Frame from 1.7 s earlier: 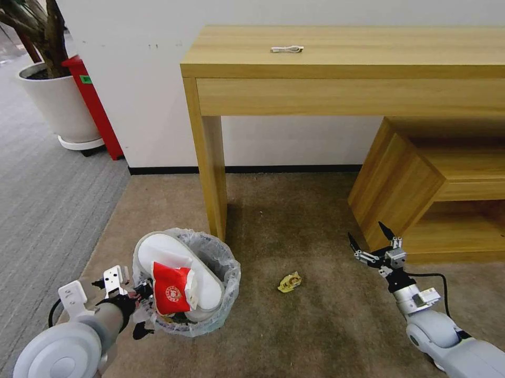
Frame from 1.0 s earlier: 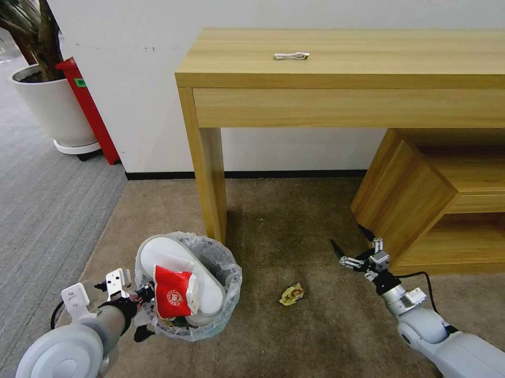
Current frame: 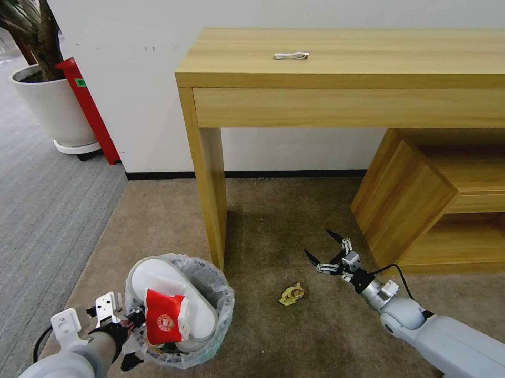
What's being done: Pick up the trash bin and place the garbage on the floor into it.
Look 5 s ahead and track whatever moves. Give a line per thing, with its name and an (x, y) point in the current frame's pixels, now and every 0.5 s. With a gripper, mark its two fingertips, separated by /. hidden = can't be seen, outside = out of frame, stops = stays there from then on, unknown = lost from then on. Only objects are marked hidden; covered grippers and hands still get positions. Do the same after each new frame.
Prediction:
trash bin with plastic liner: (180, 311) (168, 315) (160, 317) (158, 316) (156, 316) (156, 317) (155, 317) (155, 319) (154, 320) stops
robot's left gripper: (146, 307)/(146, 307) (130, 310)/(131, 310) (123, 314)/(124, 314) (121, 313)/(122, 313) (117, 313)/(117, 313) (119, 314)/(119, 314) (118, 315)/(119, 315) (118, 317)/(118, 317) (117, 319)/(117, 319) (116, 322)/(116, 322) (115, 323)/(115, 323)
robot's right gripper: (327, 231)/(305, 251) (323, 231)/(302, 251) (321, 233)/(300, 254) (310, 245)/(294, 269) (302, 256)/(288, 279) (304, 263)/(291, 285) (302, 275)/(291, 299) (302, 282)/(292, 307) (298, 282)/(288, 306) (293, 284)/(283, 307) (299, 283)/(289, 307)

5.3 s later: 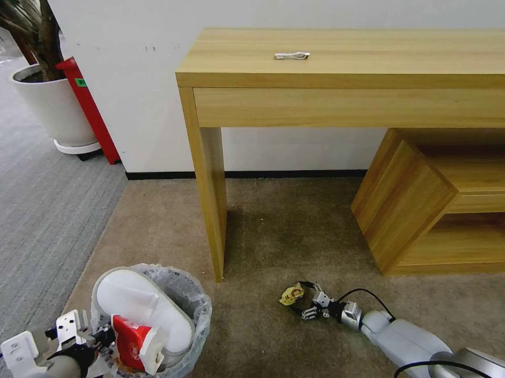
trash bin with plastic liner: (152, 324) (154, 321) (154, 322) (153, 321) (154, 321) (157, 319) (162, 318) (174, 317) (183, 307) (192, 298) (195, 298)
yellow snack wrapper: (292, 295) (292, 295) (292, 295) (291, 295) (290, 295) (294, 293) (299, 290) (304, 269) (320, 246) (332, 232) (317, 222)
robot's left gripper: (115, 324)/(115, 323) (117, 322)/(117, 321) (116, 322)/(116, 322) (116, 321)/(116, 321) (117, 321)/(117, 321) (119, 320)/(119, 320) (126, 316)/(127, 316) (138, 313)/(139, 312) (150, 302)/(150, 302) (160, 293)/(160, 293) (162, 292)/(162, 291)
robot's right gripper: (300, 283)/(290, 307) (303, 285)/(293, 308) (297, 286)/(287, 310) (293, 289)/(284, 312) (292, 294)/(287, 307) (293, 299)/(293, 299) (300, 294)/(300, 294) (302, 276)/(302, 276) (318, 253)/(318, 253) (329, 240)/(329, 240) (318, 228)/(318, 228)

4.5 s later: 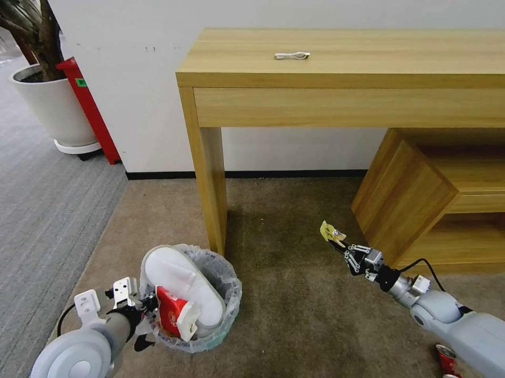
trash bin with plastic liner: (192, 298) (195, 298) (199, 298) (200, 296) (200, 291) (199, 287) (195, 283) (194, 278) (193, 276) (196, 279) (199, 282)
yellow snack wrapper: (332, 232) (317, 222) (301, 211) (271, 217) (234, 233) (203, 249) (195, 263) (196, 272) (196, 282) (189, 302) (189, 305)
robot's left gripper: (160, 293)/(160, 293) (162, 292)/(162, 291) (167, 291)/(167, 291) (169, 291)/(170, 291) (170, 289)/(170, 289) (171, 281)/(171, 281) (166, 278)/(166, 278) (164, 273)/(164, 273) (163, 271)/(163, 271) (167, 272)/(167, 272) (174, 278)/(174, 278)
robot's right gripper: (329, 240)/(329, 240) (318, 228)/(318, 228) (301, 219)/(301, 219) (266, 222)/(266, 223) (223, 241)/(223, 241) (200, 258)/(200, 258) (193, 273)/(193, 273) (197, 281)/(197, 281) (203, 279)/(200, 289) (204, 267)/(194, 301) (209, 256)/(194, 299)

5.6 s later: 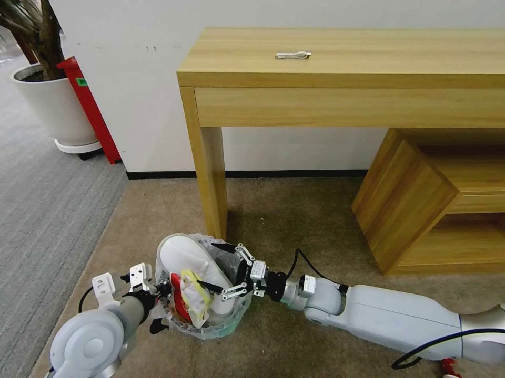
yellow snack wrapper: (196, 292) (206, 280) (209, 278) (208, 280) (208, 282) (210, 284) (211, 284) (211, 281) stops
robot's right gripper: (212, 246)/(198, 283) (217, 254)/(204, 290) (220, 254)/(207, 290) (231, 224)/(215, 257) (297, 198)/(278, 222) (362, 200)/(339, 218) (376, 202)/(353, 219) (377, 200)/(354, 216) (378, 202)/(354, 219) (374, 201)/(351, 218) (371, 204)/(348, 220)

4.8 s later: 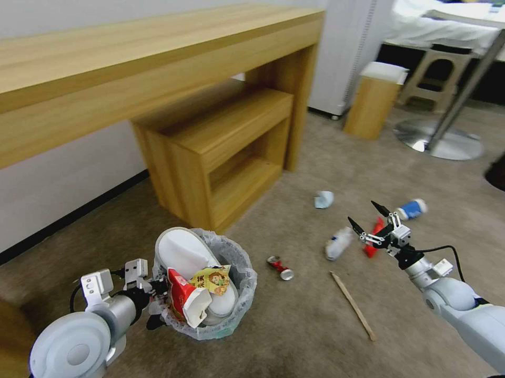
trash bin with plastic liner: (205, 283) (205, 284) (189, 277) (172, 271) (154, 274) (140, 279) (130, 285) (124, 289) (130, 286) stops
yellow snack wrapper: (211, 280) (210, 280) (195, 272) (180, 265) (164, 268) (151, 273) (142, 278) (137, 283) (143, 279) stops
robot's left gripper: (173, 274)/(173, 274) (173, 274)/(173, 274) (168, 272)/(168, 272) (140, 267)/(140, 267) (126, 269)/(126, 269) (97, 279)/(97, 279) (85, 290)/(85, 290) (88, 291)/(88, 291) (95, 287)/(95, 286) (98, 286)/(98, 286) (99, 284)/(100, 284)
robot's right gripper: (372, 204)/(349, 220) (369, 205)/(347, 221) (372, 206)/(349, 221) (369, 205)/(346, 220) (355, 206)/(332, 220) (349, 209)/(325, 222) (346, 212)/(320, 225) (351, 214)/(325, 227) (356, 217)/(331, 229) stops

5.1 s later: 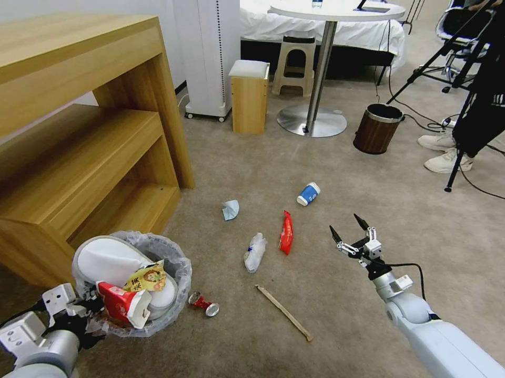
trash bin with plastic liner: (133, 284) (127, 284) (121, 283) (126, 289) (131, 296) (137, 302) (138, 305) (137, 307) (129, 311) (125, 310) (123, 312)
yellow snack wrapper: (146, 278) (141, 278) (134, 275) (140, 283) (144, 289) (148, 294) (148, 296) (147, 298) (141, 301) (137, 300) (135, 302)
robot's left gripper: (99, 285)/(99, 285) (95, 285)/(96, 285) (80, 285)/(80, 285) (92, 290)/(92, 290) (94, 298)/(95, 298) (102, 302)/(103, 301) (99, 299)/(99, 299) (104, 300)/(104, 300) (94, 306)/(94, 306) (90, 309)/(90, 309) (84, 313)/(84, 312)
robot's right gripper: (354, 216)/(331, 228) (352, 216)/(327, 229) (348, 218)/(323, 232) (351, 219)/(325, 234) (350, 217)/(323, 232) (347, 220)/(321, 236) (341, 228)/(317, 245) (335, 241)/(313, 259) (325, 260)/(306, 281) (321, 260)/(303, 280) (317, 258)/(300, 279)

